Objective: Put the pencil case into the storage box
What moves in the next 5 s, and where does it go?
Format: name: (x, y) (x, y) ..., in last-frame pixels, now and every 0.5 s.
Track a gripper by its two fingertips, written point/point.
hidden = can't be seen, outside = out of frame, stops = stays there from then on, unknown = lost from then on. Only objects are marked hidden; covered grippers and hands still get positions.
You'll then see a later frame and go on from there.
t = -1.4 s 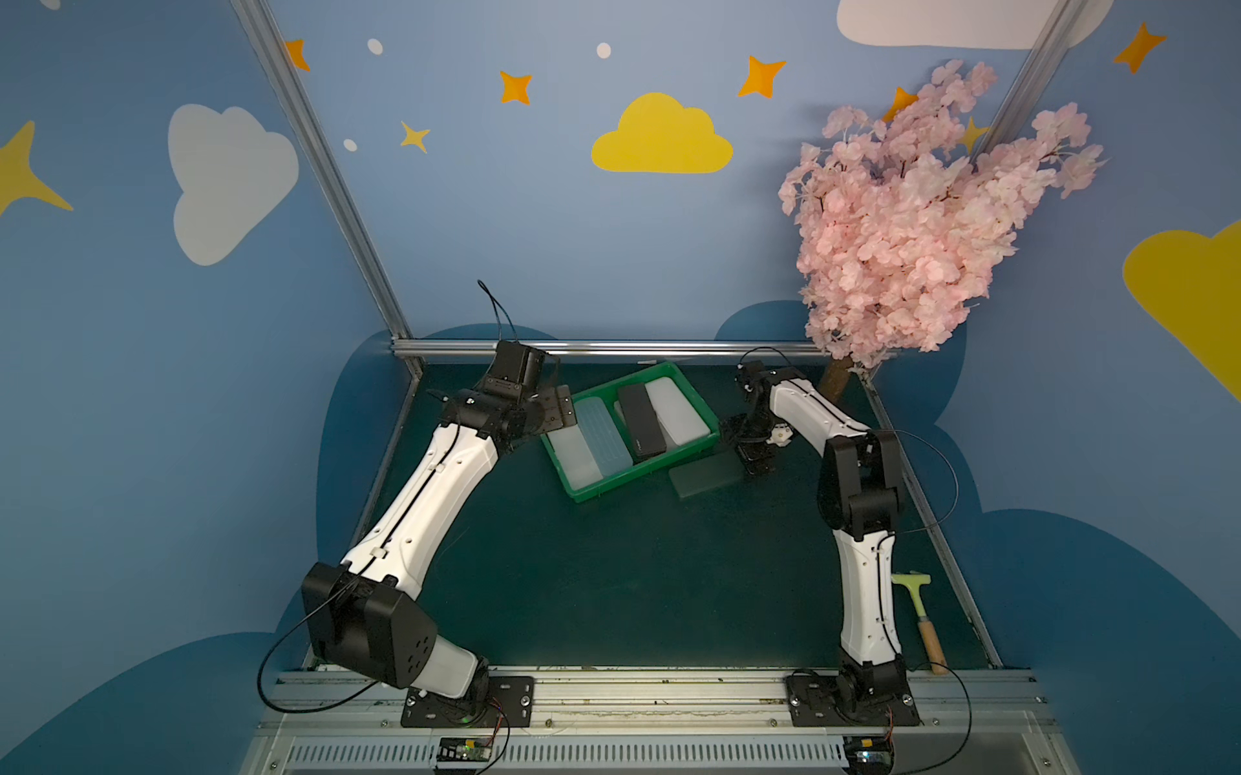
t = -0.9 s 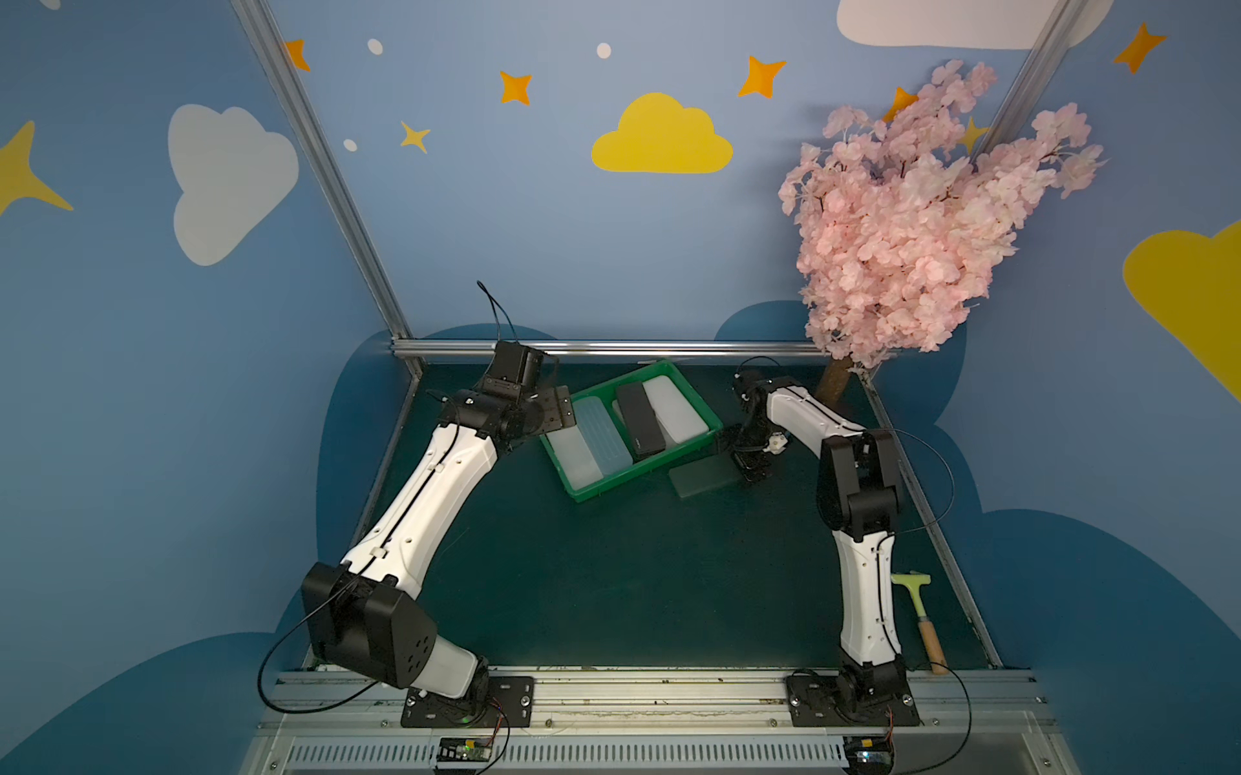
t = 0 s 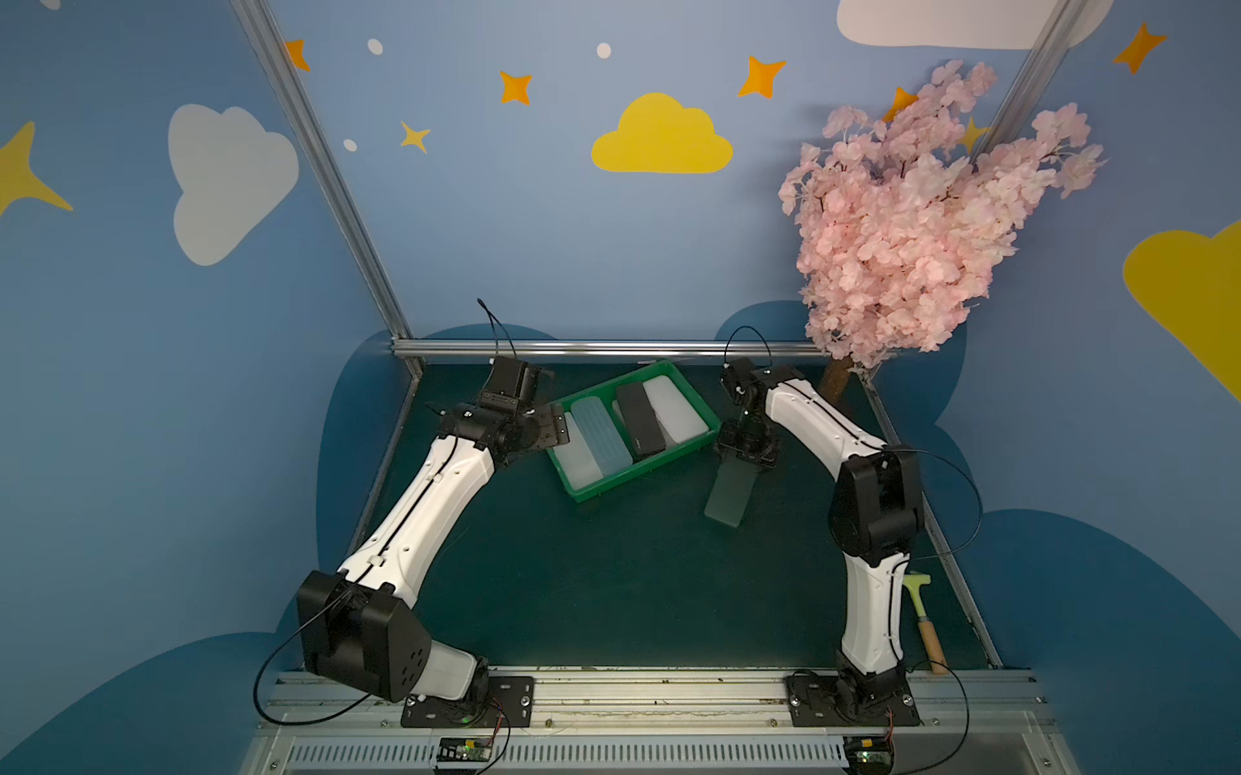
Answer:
dark green pencil case: (733, 488) (705, 416) (680, 385) (677, 397) (673, 408) (669, 413) stops
robot's left gripper: (514, 433)/(558, 424) (513, 434)/(556, 424) (509, 439)/(553, 429) (510, 440)/(553, 430) (510, 442)/(553, 432) (511, 443)/(554, 433) (511, 443)/(553, 433) (505, 438)/(550, 428) (450, 467)/(492, 450) (447, 471)/(489, 457) (454, 479)/(496, 468)
robot's right gripper: (726, 458)/(757, 469) (688, 375)/(721, 372) (660, 349)/(690, 343) (663, 370)/(691, 364) (656, 384)/(683, 379) (652, 399)/(684, 394) (646, 405)/(676, 400) (658, 387)/(697, 379) (779, 432)/(826, 433) (792, 442)/(839, 442) (796, 474)/(842, 477)

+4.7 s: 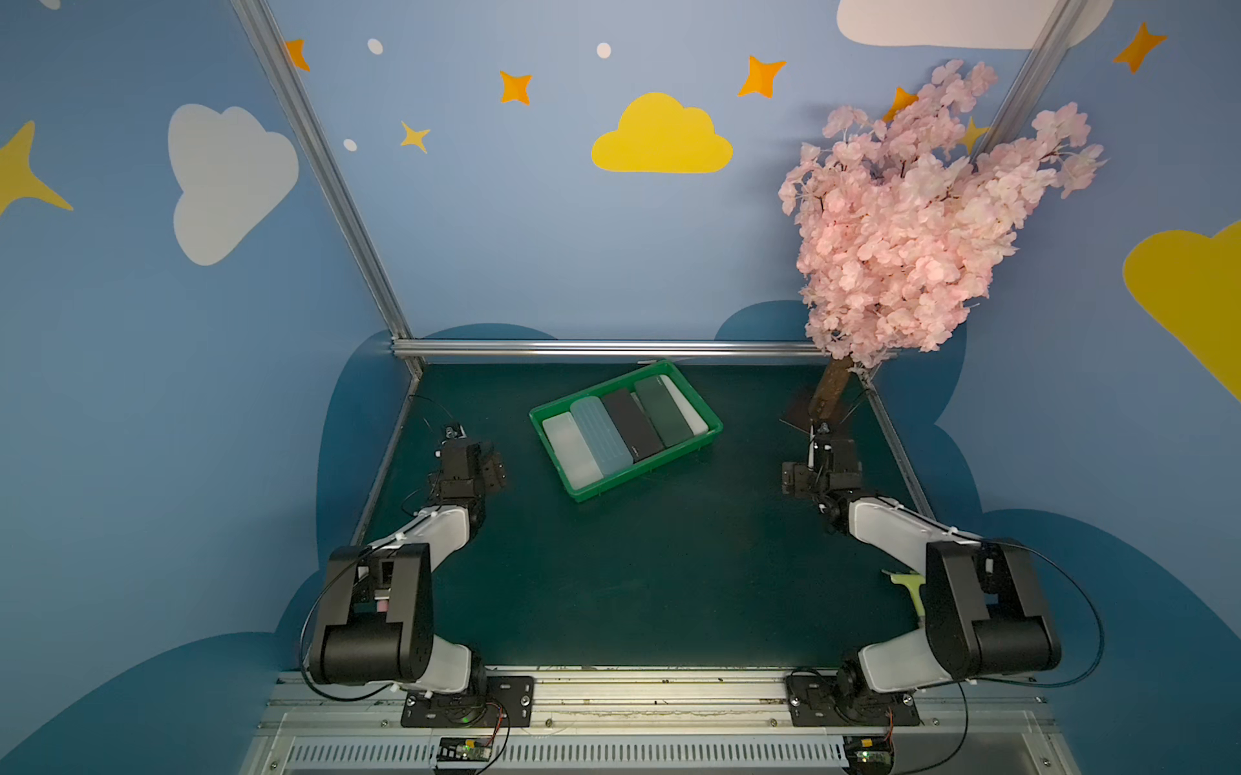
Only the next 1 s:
robot's left gripper: (447, 474)/(490, 461) (471, 473)/(516, 468) (482, 474)/(526, 474)
robot's right gripper: (796, 468)/(843, 469) (797, 491)/(842, 495) (797, 471)/(843, 475)

